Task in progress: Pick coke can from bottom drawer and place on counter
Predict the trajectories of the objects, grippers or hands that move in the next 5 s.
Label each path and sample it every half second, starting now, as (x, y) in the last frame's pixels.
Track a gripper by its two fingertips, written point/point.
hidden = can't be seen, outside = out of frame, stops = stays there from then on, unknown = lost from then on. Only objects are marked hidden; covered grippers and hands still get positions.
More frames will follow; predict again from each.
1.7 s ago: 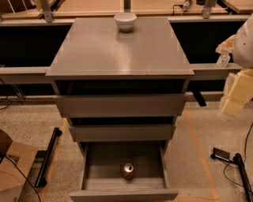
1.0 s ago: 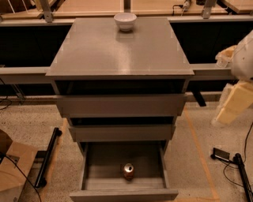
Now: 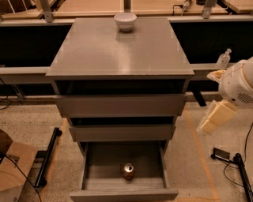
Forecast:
robot gripper with yellow fingers: (200, 133)/(208, 77) (191, 138)/(201, 87) (176, 146)/(192, 103) (160, 155)/(181, 119) (155, 156)/(176, 123) (144, 163)/(165, 134) (137, 166)/(159, 140) (133, 168)/(156, 145) (134, 167)/(155, 147) (133, 166)/(153, 150) (132, 166)/(150, 152)

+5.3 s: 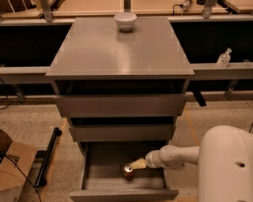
red coke can: (128, 172) (128, 172) (128, 172) (128, 172) (128, 172) (127, 172) (128, 169) (131, 162) (136, 157) (143, 152) (150, 145)
robot gripper with yellow fingers: (130, 166)/(147, 155) (127, 167)/(143, 157) (124, 169)/(140, 159) (121, 172)/(134, 163) (120, 172)/(130, 164) (120, 172)/(127, 165) (121, 168)/(126, 162) (125, 160)/(130, 155) (129, 155)/(134, 150) (136, 150)/(141, 144) (143, 144)/(149, 136)

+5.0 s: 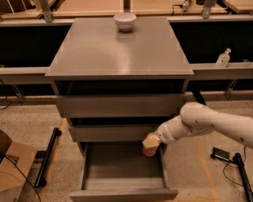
red coke can: (150, 145) (154, 126) (158, 117) (162, 112) (166, 108) (173, 91) (181, 74) (176, 69) (174, 59) (171, 49) (167, 41)
robot gripper with yellow fingers: (143, 144)/(149, 136) (145, 126)/(152, 117) (148, 118)/(155, 107) (152, 114)/(159, 102) (155, 109)/(162, 97) (163, 93)/(170, 79) (171, 76)/(178, 61) (166, 70)/(173, 56) (164, 58)/(171, 45) (162, 47)/(168, 35) (158, 38)/(164, 27)

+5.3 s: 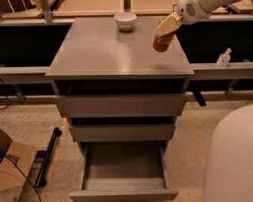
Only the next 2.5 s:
red coke can: (164, 35) (163, 36) (161, 41) (159, 47) (159, 50) (157, 52)
robot gripper with yellow fingers: (155, 32)/(161, 22) (154, 32)/(160, 23) (151, 36)/(158, 27) (150, 42)/(157, 33) (149, 44)/(157, 35) (147, 45)/(160, 31)

